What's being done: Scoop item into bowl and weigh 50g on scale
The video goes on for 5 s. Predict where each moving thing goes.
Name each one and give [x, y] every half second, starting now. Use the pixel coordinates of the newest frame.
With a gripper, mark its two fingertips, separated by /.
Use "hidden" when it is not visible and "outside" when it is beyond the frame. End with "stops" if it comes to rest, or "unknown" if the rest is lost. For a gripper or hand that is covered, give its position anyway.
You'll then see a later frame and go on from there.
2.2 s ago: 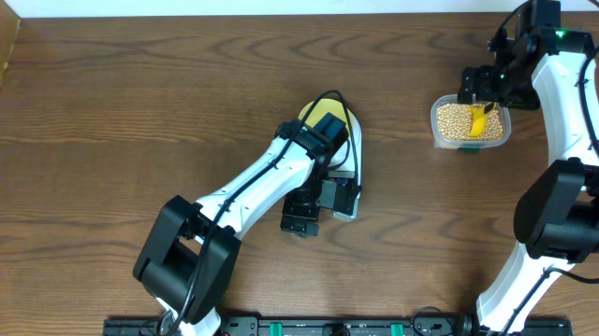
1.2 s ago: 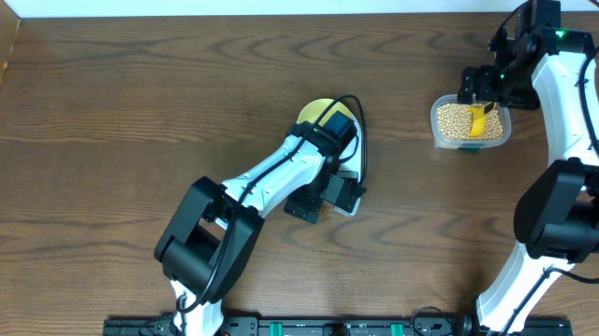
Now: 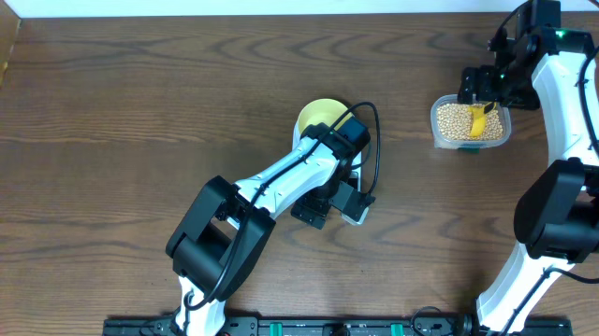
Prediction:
robot's left gripper: [331, 189]/[311, 224] [332, 186]/[311, 220] [333, 185]/[311, 218] [333, 182]/[312, 216] [332, 180]/[311, 214] [319, 185]/[303, 223] [289, 157]/[287, 198] [241, 123]/[251, 162] [228, 116]/[241, 154] [272, 146]/[284, 182] [316, 202]/[312, 242]

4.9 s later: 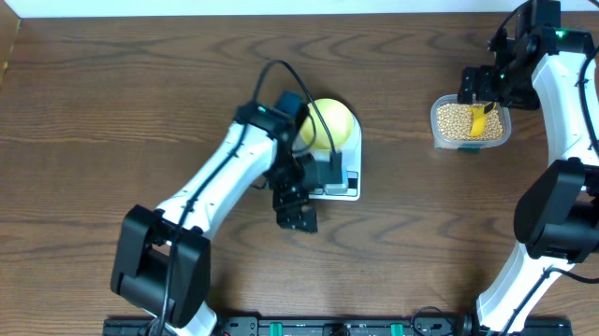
robot's left gripper: [314, 192]/[313, 231] [316, 193]/[309, 234] [323, 191]/[309, 231] [326, 186]/[308, 223] [329, 179]/[314, 215] [336, 186]/[317, 221] [332, 183]/[312, 217] stops

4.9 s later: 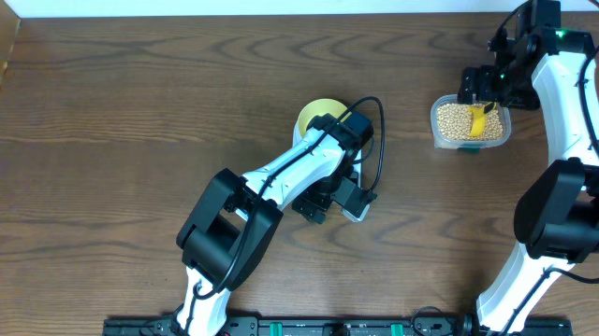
robot's left gripper: [332, 187]/[311, 220] [334, 185]/[312, 217] [333, 184]/[311, 216] [334, 177]/[313, 210] [328, 183]/[306, 218] [298, 155]/[287, 198] [225, 104]/[233, 147] [182, 84]/[200, 126] [173, 98]/[202, 123] [189, 108]/[220, 104] [247, 133]/[285, 127]

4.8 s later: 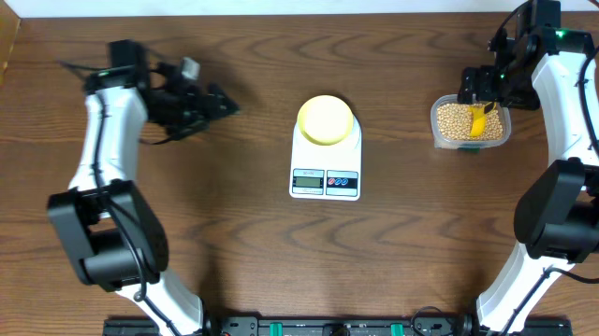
robot's left gripper: [213, 124]/[244, 110] [287, 146]/[329, 154] [296, 150]/[337, 165] [283, 160]/[322, 177] [291, 159]/[324, 185] [296, 151]/[327, 178] [303, 149]/[331, 179] stops

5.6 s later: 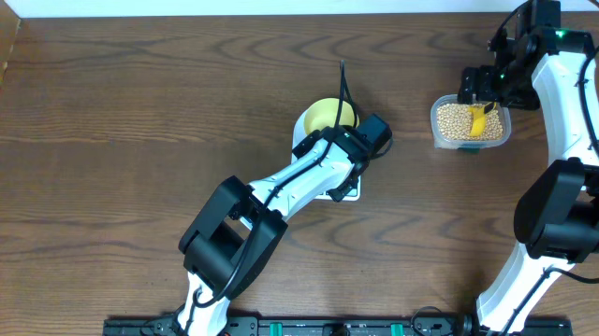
robot's left gripper: [305, 151]/[331, 183] [304, 149]/[330, 180] [298, 141]/[330, 170] [243, 113]/[287, 131] [143, 91]/[190, 82] [52, 106]/[96, 81] [76, 107]/[117, 83] [180, 96]/[222, 84] [245, 110]/[286, 106] [277, 114]/[318, 117] [274, 115]/[316, 117]

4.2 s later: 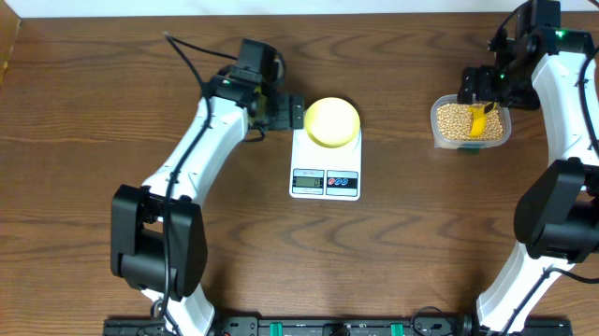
robot's left gripper: [260, 116]/[302, 116] [278, 114]/[320, 117] [278, 127]/[319, 129] [277, 133]/[318, 135] [275, 134]/[316, 137] [273, 137]/[314, 139] [272, 138]/[313, 141] [275, 124]/[316, 127] [223, 103]/[265, 96] [164, 129]/[203, 112] [152, 133]/[190, 114]

